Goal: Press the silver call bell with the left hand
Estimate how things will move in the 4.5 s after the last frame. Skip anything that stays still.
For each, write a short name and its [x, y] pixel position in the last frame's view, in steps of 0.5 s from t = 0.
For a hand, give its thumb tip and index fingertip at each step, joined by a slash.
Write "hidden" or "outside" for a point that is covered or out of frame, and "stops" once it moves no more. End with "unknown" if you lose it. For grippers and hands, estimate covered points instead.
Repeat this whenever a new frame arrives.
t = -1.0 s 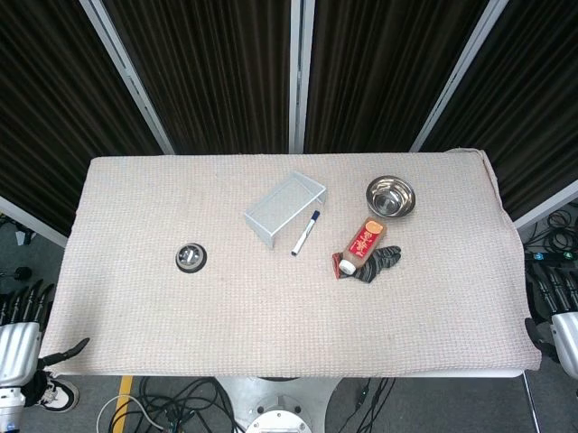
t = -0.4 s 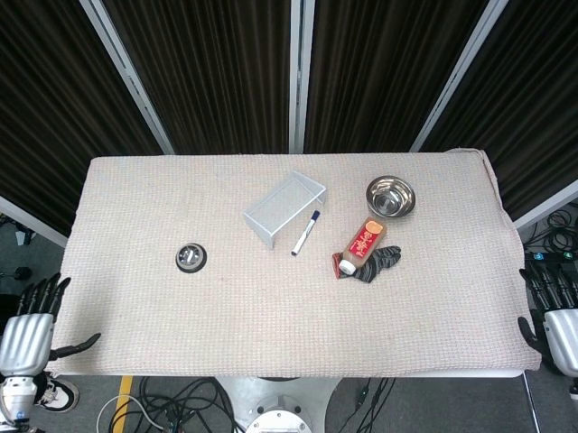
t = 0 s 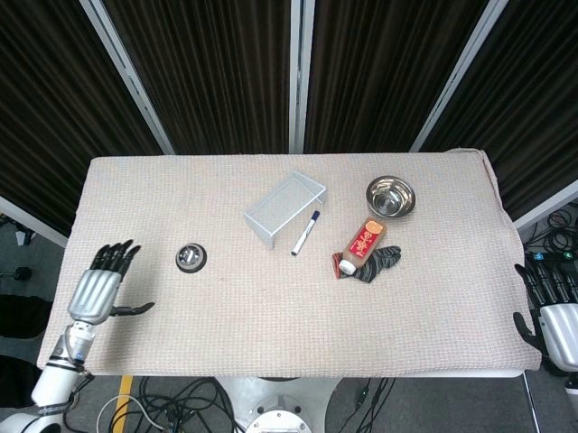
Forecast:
left robot hand: [154, 303]/[140, 246] [200, 300]/[191, 249] [219, 286]/[208, 238] [220, 287]/[209, 244] [220, 287]/[210, 243] [219, 285]/[208, 240] [218, 291]/[208, 247] [220, 286]/[209, 241] [193, 288]/[177, 240] [154, 297]/[130, 246]

